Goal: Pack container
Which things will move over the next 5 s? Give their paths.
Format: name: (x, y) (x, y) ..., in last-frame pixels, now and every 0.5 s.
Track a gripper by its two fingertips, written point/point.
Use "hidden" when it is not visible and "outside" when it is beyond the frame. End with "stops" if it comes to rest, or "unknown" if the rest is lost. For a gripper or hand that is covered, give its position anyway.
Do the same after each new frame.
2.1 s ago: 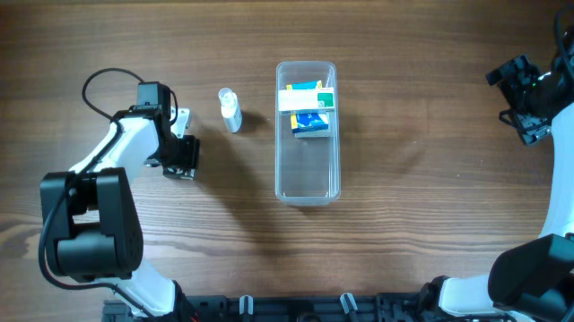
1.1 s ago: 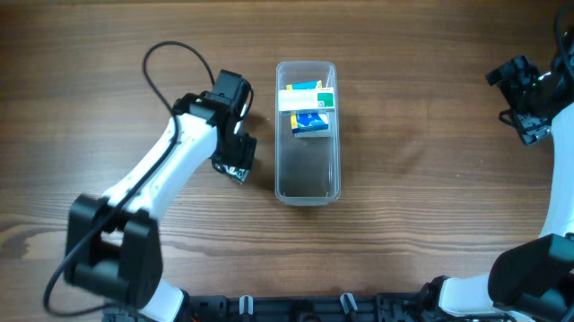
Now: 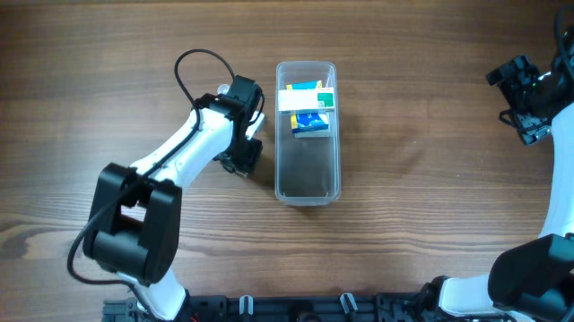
dark green box with white ring: (237, 161) hidden hidden hidden hidden hidden (309, 155) stops
robot's left gripper: (228, 154)/(249, 163) (285, 124)/(309, 138) (318, 140)/(342, 150) (300, 144)/(325, 145) (296, 145)/(335, 146) (277, 120)/(327, 125) (193, 97)/(239, 94) (207, 95)/(248, 102) (213, 98)/(253, 106) (222, 98)/(239, 102) (225, 99)/(234, 101)

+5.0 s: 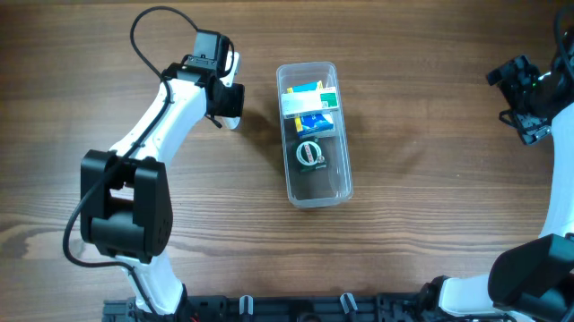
small white bottle: (229, 107) hidden hidden (331, 176) (337, 182) stops
robot's left gripper: (225, 99)/(234, 101) (268, 101)/(279, 104) (324, 151)/(337, 154) (327, 162)/(343, 163) (324, 153)/(356, 154) (255, 161)/(310, 171) (247, 204)/(296, 228) (238, 173)/(274, 199) (189, 165)/(233, 186) (162, 169)/(208, 172) (159, 168)/(207, 172)

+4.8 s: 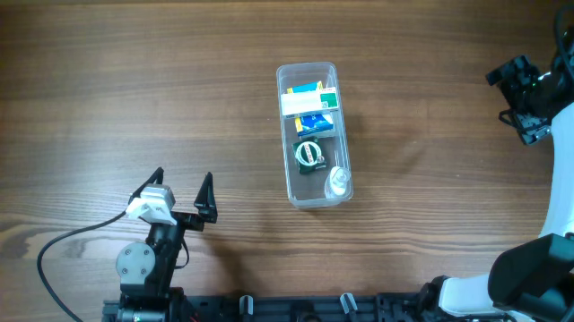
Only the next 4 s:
robot's right gripper: (493, 80)/(517, 121) (493, 79)/(517, 121) (475, 113)/(506, 150) (440, 152)/(472, 170) (432, 158)/(467, 168) (427, 159)/(466, 167) stops

